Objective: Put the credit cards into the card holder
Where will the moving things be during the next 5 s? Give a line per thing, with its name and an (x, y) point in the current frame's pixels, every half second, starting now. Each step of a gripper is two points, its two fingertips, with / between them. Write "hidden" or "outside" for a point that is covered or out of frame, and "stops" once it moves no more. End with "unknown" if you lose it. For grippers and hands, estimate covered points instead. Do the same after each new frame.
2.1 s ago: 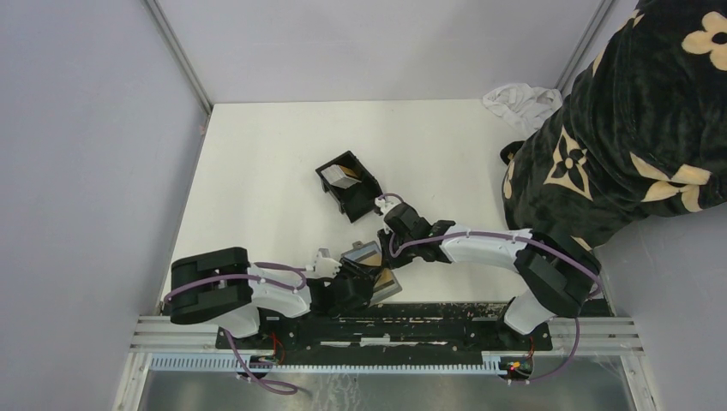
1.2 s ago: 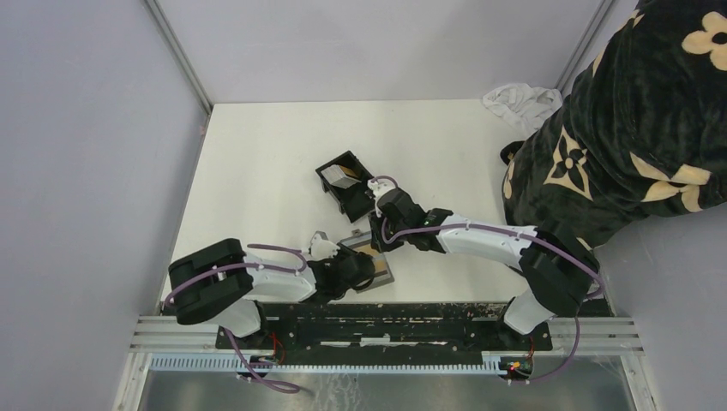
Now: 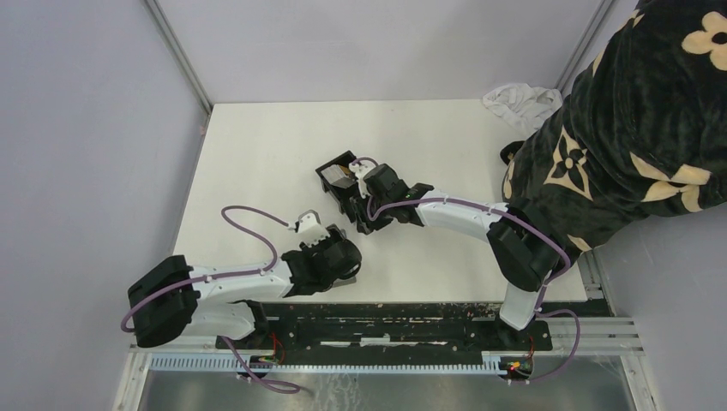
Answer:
robot's left gripper: (333, 251)/(349, 242) (313, 269)/(327, 257) (298, 274)/(309, 261) (300, 260)/(308, 246) (303, 260)/(309, 249) (316, 247)/(320, 237) (338, 233)/(343, 225) (336, 237)/(345, 227) (313, 250)/(322, 238) (303, 264)/(311, 251) (306, 266)/(314, 254)
robot's right gripper: (358, 229)/(367, 223) (347, 238)/(357, 233) (339, 235)/(348, 230) (340, 235)/(349, 230) (342, 237)/(351, 232) (353, 230)/(363, 225) (365, 231)/(376, 226) (361, 237)/(373, 229) (361, 248)/(374, 238) (366, 242)/(373, 236) (375, 234)/(375, 234)

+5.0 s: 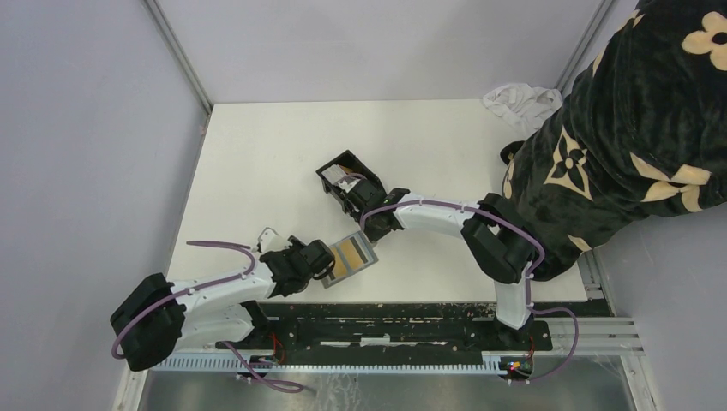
grey card holder wallet: (348, 259) (358, 254) (365, 254) stops
robot's left gripper: (305, 266)/(314, 254) (319, 260)/(328, 249) (334, 262)/(344, 252) (336, 251)/(347, 241) (347, 239)/(357, 228) (362, 233)/(373, 223) (366, 238)/(377, 228) (368, 242)/(379, 231) (369, 242)/(379, 231) (368, 241)/(378, 230) (360, 241)/(373, 229)
robot's right gripper: (374, 235)/(374, 235) (383, 231)/(383, 231) (386, 230)/(386, 230) (388, 233)/(388, 233) (388, 234)/(388, 234) (387, 237)/(387, 237) (391, 239)/(391, 239) (393, 241)/(401, 239) (399, 242)/(400, 242) (383, 257)/(383, 257) (376, 261)/(376, 261)

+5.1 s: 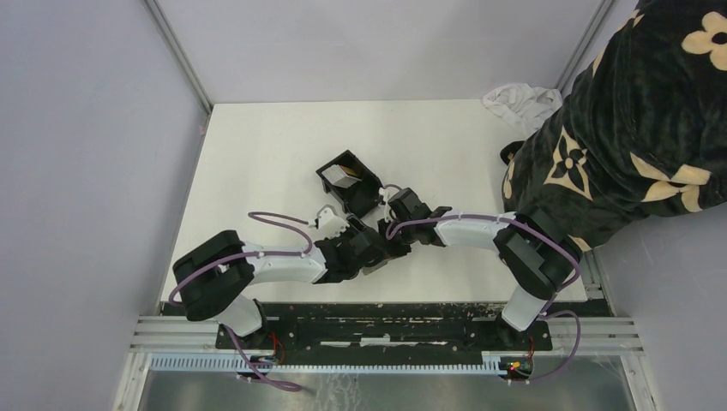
grey card holder wallet: (367, 250) (366, 250) (365, 250) (367, 249) (369, 245) (372, 241) (373, 239) stops
robot's left gripper: (359, 241)/(372, 229) (349, 241)/(362, 229) (338, 259)/(344, 254) (343, 259)/(349, 254) (349, 248)/(355, 243) (349, 250)/(355, 245) (347, 252)/(353, 247) (351, 251)/(356, 246) (353, 250)/(359, 245) stops
robot's right gripper: (375, 261)/(375, 261) (374, 261)/(374, 261) (374, 261)/(374, 261) (374, 261)/(374, 261) (372, 256)/(372, 256) (373, 245)/(379, 244) (379, 233)/(385, 231) (383, 229)/(390, 226) stops

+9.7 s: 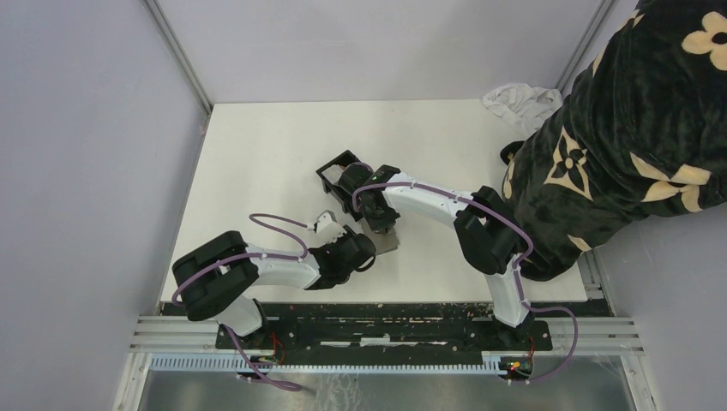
robot's right gripper: (384, 231)/(385, 231) (385, 233)/(385, 233) (383, 229)/(384, 228) (384, 229)/(384, 229) (383, 230)/(383, 230) (382, 232)/(382, 232) (380, 236)/(381, 235) (371, 239)/(375, 238) (379, 225)/(387, 221) (383, 225)/(391, 221) (385, 227)/(392, 223)

